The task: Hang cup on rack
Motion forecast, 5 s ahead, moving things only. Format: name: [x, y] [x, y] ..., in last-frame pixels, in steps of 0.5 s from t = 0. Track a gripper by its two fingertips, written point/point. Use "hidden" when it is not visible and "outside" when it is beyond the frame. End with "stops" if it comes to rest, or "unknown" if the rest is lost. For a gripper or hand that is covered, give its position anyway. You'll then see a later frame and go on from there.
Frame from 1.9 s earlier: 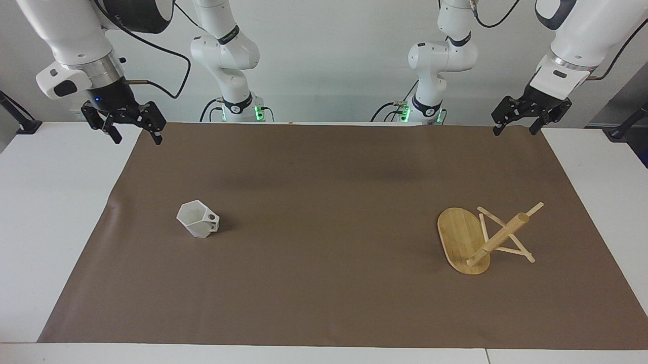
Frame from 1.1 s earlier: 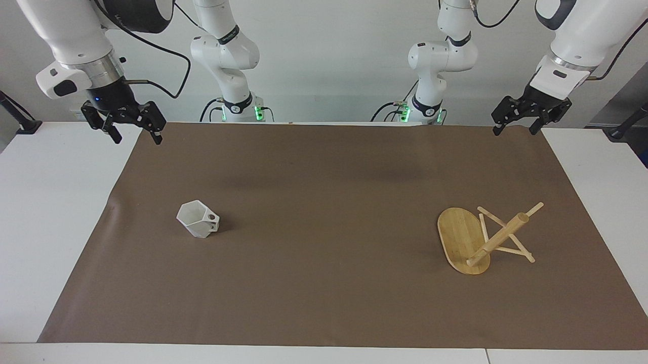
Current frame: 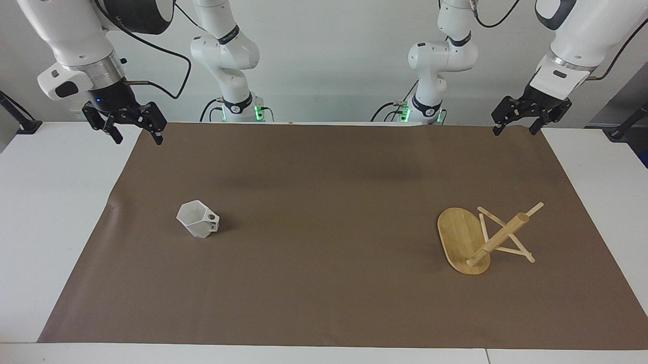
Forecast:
robot's right gripper: [121, 141]/[159, 142] [121, 141]/[159, 141] [122, 142]/[159, 143] [122, 148]/[159, 149] [126, 158]/[162, 159] [135, 176]/[169, 177] [145, 196]/[178, 196] [151, 212]/[182, 213] [156, 216]/[186, 218] [161, 215]/[189, 218] [163, 215]/[190, 218]

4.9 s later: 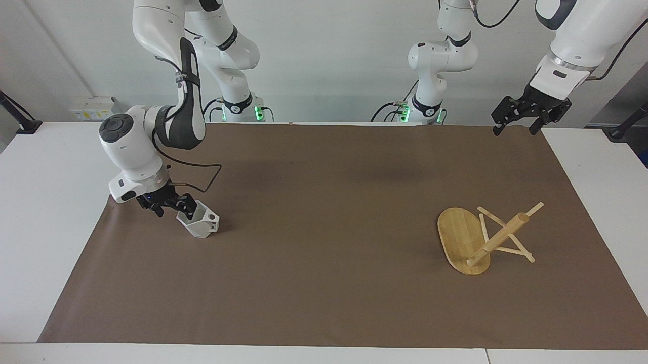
white hexagonal cup: [197, 218] [197, 218] [195, 221] [193, 221] [192, 221] [186, 218] [177, 207] [171, 192] [171, 173] [172, 156] [179, 148]
robot's left gripper: [498, 132]/[532, 131] [498, 132]/[532, 131] [498, 132]/[532, 131] [498, 132]/[532, 131] [498, 132]/[532, 131] [498, 132]/[532, 131] [497, 133]/[530, 131] [491, 133]/[521, 126] [475, 130]/[499, 119] [466, 131]/[477, 113] [461, 140]/[461, 119]
robot's right gripper: [162, 215]/[190, 218] [169, 217]/[186, 219] [174, 218]/[182, 219] [177, 219]/[179, 219] [176, 219]/[177, 219] [169, 215]/[171, 216] [158, 207]/[160, 207] [151, 190]/[153, 191] [151, 170]/[152, 170] [152, 152]/[154, 152] [154, 145]/[156, 145]

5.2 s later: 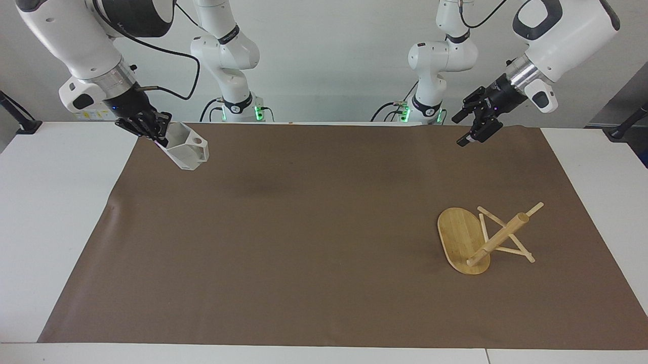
white hexagonal cup: [184, 147] [220, 140] [260, 130] [301, 123] [334, 123] [352, 124] [364, 125] [368, 125] stops
robot's left gripper: [460, 143]/[455, 122] [453, 147]/[443, 124] [445, 153]/[432, 129] [429, 158]/[416, 132] [405, 167]/[392, 140] [392, 162]/[380, 134] [387, 159]/[376, 131] [380, 156]/[372, 128] [373, 149]/[369, 125] [374, 147]/[370, 126] [377, 149]/[373, 129]
robot's right gripper: [163, 145]/[165, 145] [198, 141]/[199, 141] [242, 132]/[243, 132] [280, 127]/[281, 127] [315, 127]/[316, 126] [340, 127]/[341, 127] [346, 130]/[347, 129] [347, 130]/[348, 129] [348, 129]/[350, 129] [349, 129]/[351, 128] [343, 130]/[357, 125]

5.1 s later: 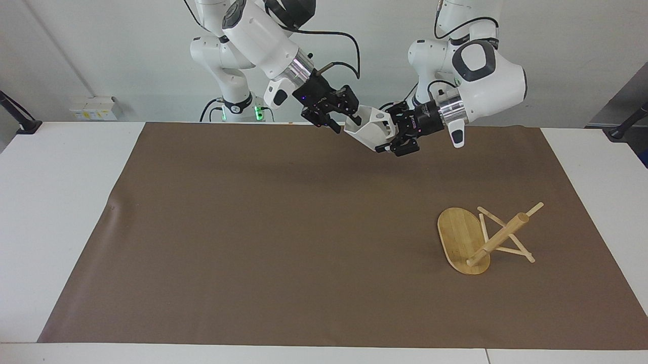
white hexagonal cup: [371, 127] [379, 138] [404, 157] [424, 175] [439, 189] [446, 202] [451, 210] [459, 214] [463, 218] [466, 221] [471, 223]
robot's left gripper: [377, 150]/[373, 129] [388, 157]/[382, 135] [418, 171]/[407, 150] [437, 183]/[422, 164] [455, 196]/[435, 179] [454, 208]/[432, 194] [465, 213]/[441, 200] [468, 216]/[444, 205] [470, 218]/[445, 208] [473, 220]/[448, 210] [476, 222]/[451, 213]
robot's right gripper: [341, 131]/[359, 124] [334, 130]/[362, 119] [334, 131]/[362, 119] [329, 135]/[357, 120] [312, 145]/[342, 131] [289, 156]/[320, 144] [267, 166]/[300, 153] [230, 175]/[264, 164] [196, 180]/[232, 169] [163, 176]/[199, 167] [137, 169]/[176, 164]

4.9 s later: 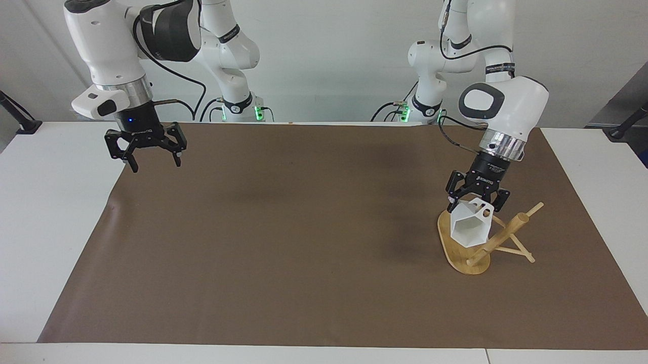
white hexagonal cup: [471, 222] [474, 224] [478, 227] [480, 232] stops
robot's left gripper: [476, 221]/[451, 212] [477, 222]/[454, 214] [481, 223]/[457, 215] [493, 222]/[462, 213] [497, 222]/[467, 212] [507, 211]/[477, 201] [516, 194]/[484, 182] [532, 188]/[497, 172] [546, 170]/[515, 149] [535, 168]/[518, 145] [498, 155]/[509, 138]
robot's right gripper: [138, 170]/[177, 165] [125, 163]/[164, 159] [124, 153]/[162, 152] [127, 146]/[164, 146] [129, 143]/[166, 143] stops

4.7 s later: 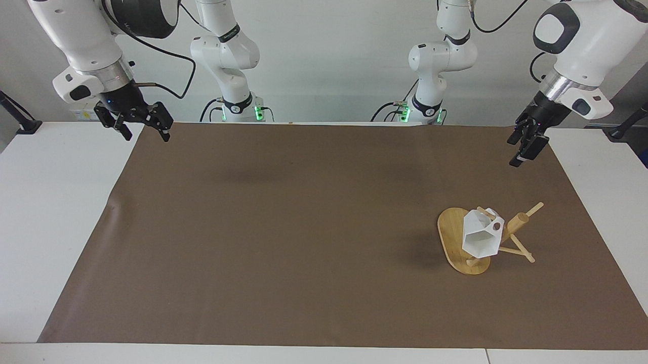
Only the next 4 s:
robot's left gripper: [514, 163]/[512, 143] [494, 149]/[515, 137] [495, 141]/[527, 140] [491, 134]/[525, 134] [487, 139]/[520, 140] [485, 137]/[519, 139] [485, 133]/[519, 135] stops

